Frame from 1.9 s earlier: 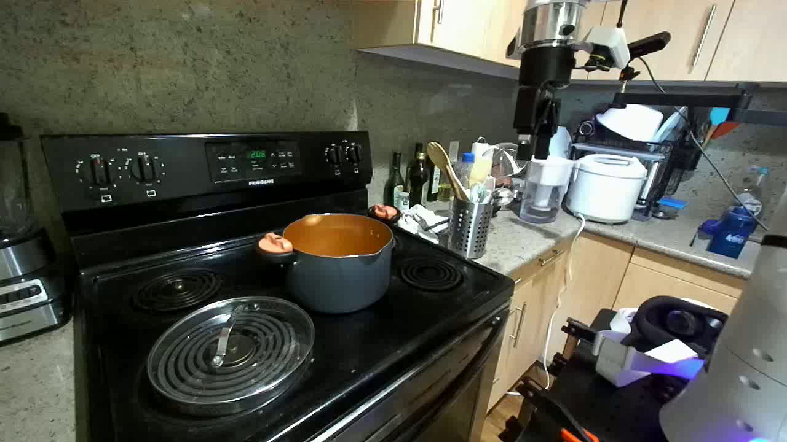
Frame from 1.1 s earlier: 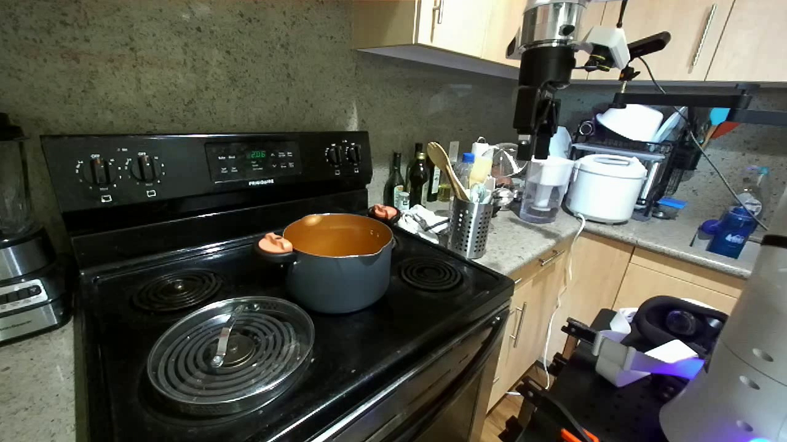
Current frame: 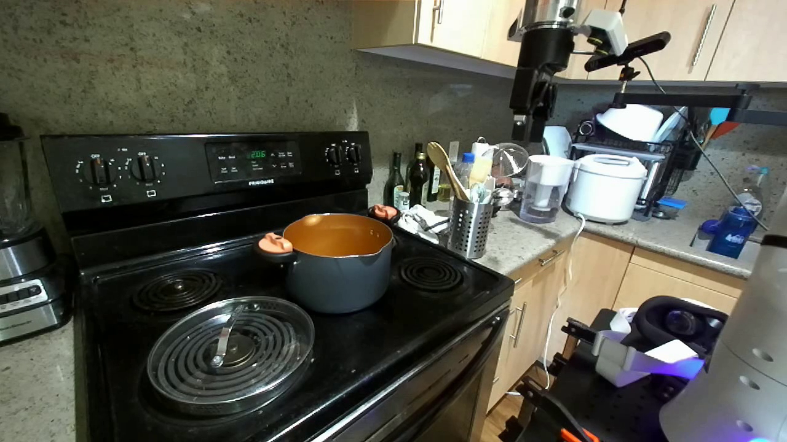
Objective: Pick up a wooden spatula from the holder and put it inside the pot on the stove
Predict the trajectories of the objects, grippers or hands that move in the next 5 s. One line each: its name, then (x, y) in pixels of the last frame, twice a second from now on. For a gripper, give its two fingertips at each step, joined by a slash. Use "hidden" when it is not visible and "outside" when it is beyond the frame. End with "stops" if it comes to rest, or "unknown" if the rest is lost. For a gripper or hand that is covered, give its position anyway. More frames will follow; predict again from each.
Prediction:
gripper: (533, 142)/(518, 141) (528, 139)/(515, 137) (523, 131)/(511, 129) (519, 127)/(511, 126) (523, 117)/(523, 118) (508, 91)/(499, 94) (501, 91)/(485, 94) (501, 91)/(485, 95) (490, 95)/(473, 100) (477, 103)/(459, 110) (470, 117)/(452, 123)

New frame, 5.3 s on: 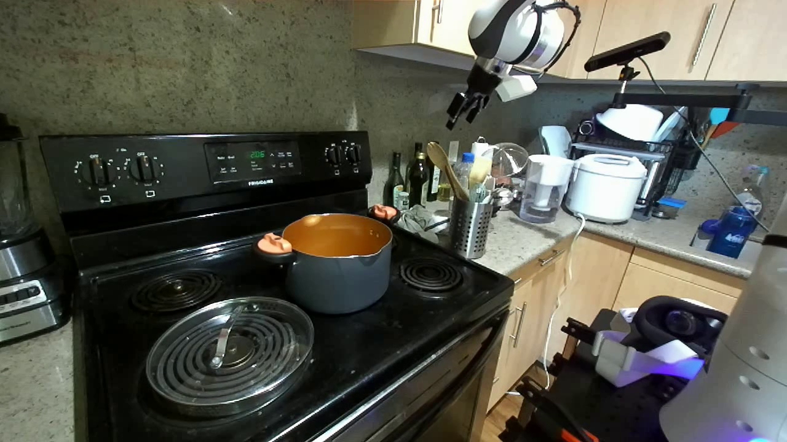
slotted wooden spatula: (454, 183) (454, 183) (454, 183) (454, 183) (454, 183) (454, 183) (454, 183) (454, 183) (454, 183) (455, 180) (462, 166)
gripper: (468, 121)/(450, 128) (467, 121)/(449, 128) (454, 127)/(438, 135) (451, 132)/(434, 142) (455, 136)/(438, 145) (455, 140)/(439, 151) (448, 141)/(432, 152) (446, 145)/(431, 155) (438, 149)/(432, 154) (438, 145)/(437, 146) (447, 131)/(446, 131)

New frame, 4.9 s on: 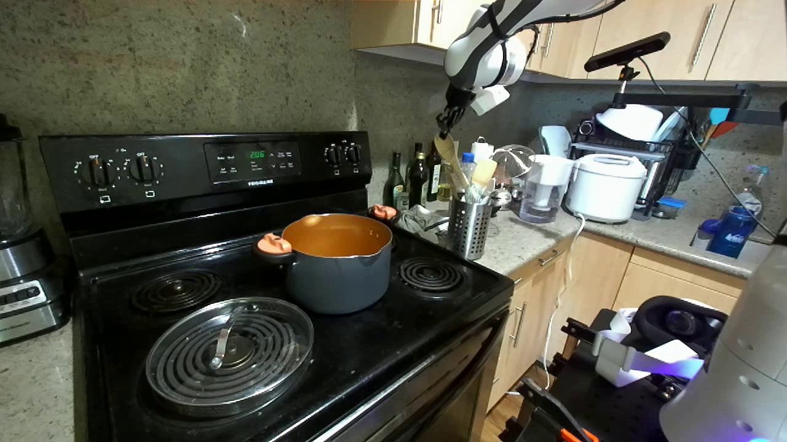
slotted wooden spatula: (460, 173) (469, 146) (475, 123) (474, 122) (473, 120) (461, 133) (454, 141) (454, 140) (446, 138) (432, 138) (410, 139)
gripper: (444, 136)/(443, 137) (456, 109)/(455, 110) (464, 86)/(463, 86) (468, 76)/(466, 77) (461, 80)/(460, 81) (444, 96)/(443, 97) (437, 99)/(436, 100) (437, 98)/(436, 99) (434, 99)/(434, 100) (414, 94)/(413, 95) (393, 96)/(393, 97)

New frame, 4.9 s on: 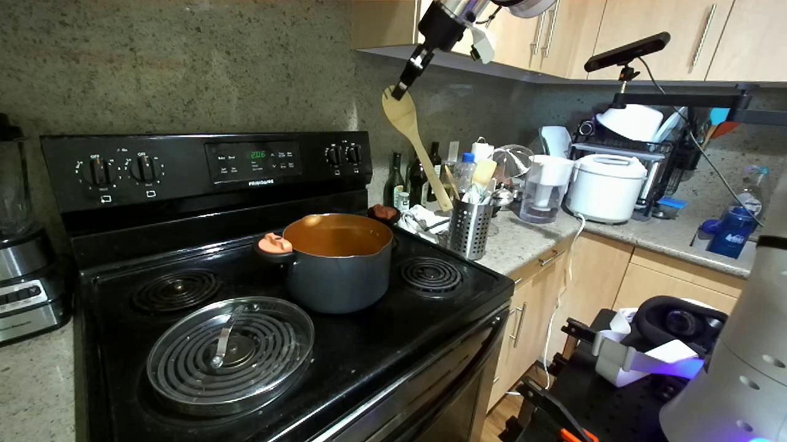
slotted wooden spatula: (413, 139) (389, 141) (376, 138) (361, 135) (368, 145) (368, 149) (361, 150) (362, 157) (366, 166) (367, 174) (368, 183)
gripper: (397, 95)/(396, 96) (369, 94)/(369, 95) (357, 91)/(357, 92) (346, 84)/(346, 85) (356, 95)/(356, 96) (361, 101)/(362, 102) (349, 100)/(349, 101) (353, 107)/(353, 109) (356, 117)/(356, 118) (361, 132)/(362, 133) (362, 142)/(363, 143)

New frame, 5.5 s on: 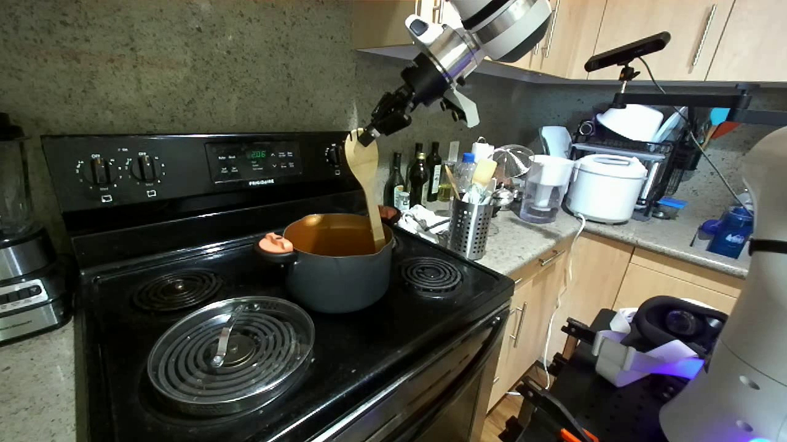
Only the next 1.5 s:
slotted wooden spatula: (369, 190) (362, 215) (310, 248) (310, 248)

